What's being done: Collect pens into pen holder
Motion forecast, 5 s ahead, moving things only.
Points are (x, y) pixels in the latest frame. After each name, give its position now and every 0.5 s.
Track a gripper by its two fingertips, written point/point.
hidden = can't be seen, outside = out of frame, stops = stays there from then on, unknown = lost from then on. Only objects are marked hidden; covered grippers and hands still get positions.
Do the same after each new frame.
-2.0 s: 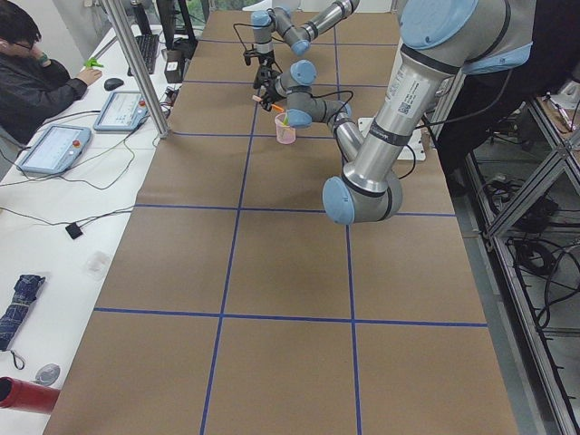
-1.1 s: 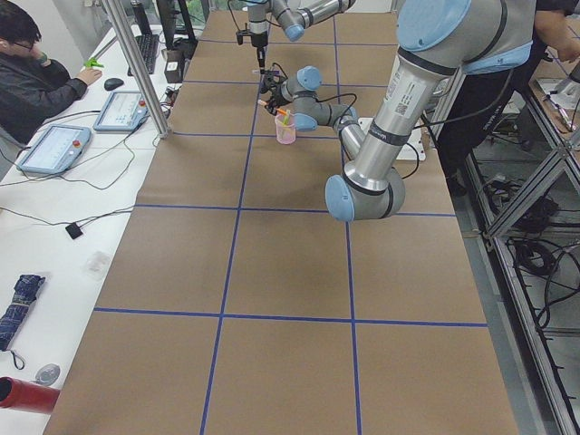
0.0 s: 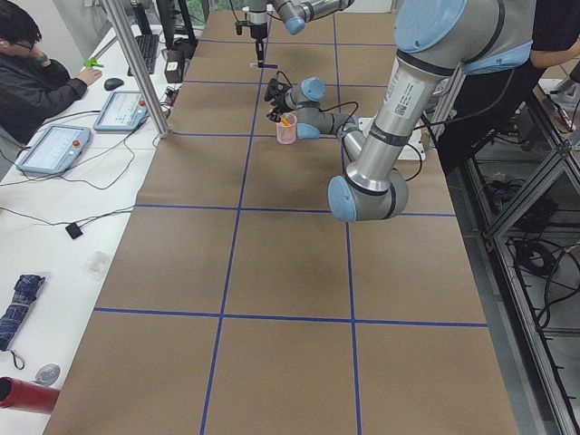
purple pen: (264, 65) (259, 58) (256, 53) (260, 65) (264, 78) (268, 89) hidden hidden hidden hidden (285, 124)
robot's left gripper: (268, 116)/(272, 106) (270, 112)/(276, 95) (253, 116)/(259, 97) (237, 129)/(243, 112) (230, 143)/(236, 124) (222, 158)/(229, 141) (218, 165)/(225, 148) (219, 168)/(226, 151) (219, 170)/(226, 153) (219, 169)/(226, 152) (213, 170)/(221, 153)
robot's right gripper: (262, 69)/(261, 68) (259, 64)/(259, 63) (253, 54)/(252, 53) (248, 58)/(247, 57) (256, 76)/(254, 75) (269, 93)/(267, 92) (276, 108)/(275, 106) (277, 113)/(275, 111) (278, 116)/(277, 114) (282, 115)/(276, 109) (277, 101)/(268, 93)

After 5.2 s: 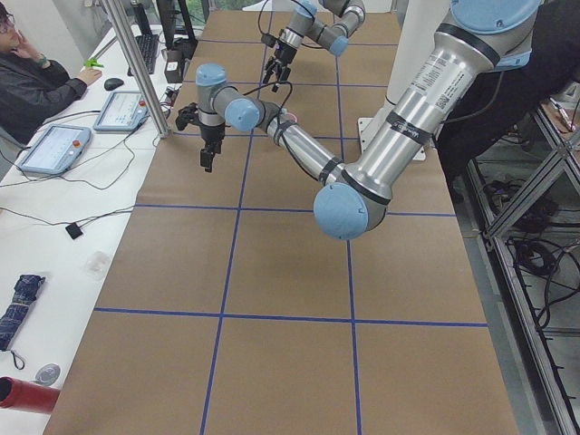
robot's left gripper: (208, 172)/(217, 155) (183, 190)/(201, 173) (180, 245)/(198, 223) (192, 275)/(206, 249) (199, 298)/(213, 269) (215, 328)/(227, 295) (229, 317)/(237, 284) (238, 322)/(244, 288) stops
robot's right gripper: (273, 92)/(265, 85) (259, 63)/(254, 55) (266, 50)/(261, 40) (268, 49)/(266, 37) (265, 28)/(267, 20) (274, 15)/(276, 8) (279, 15)/(281, 9) (283, 15)/(286, 10) (286, 11)/(289, 6) stops

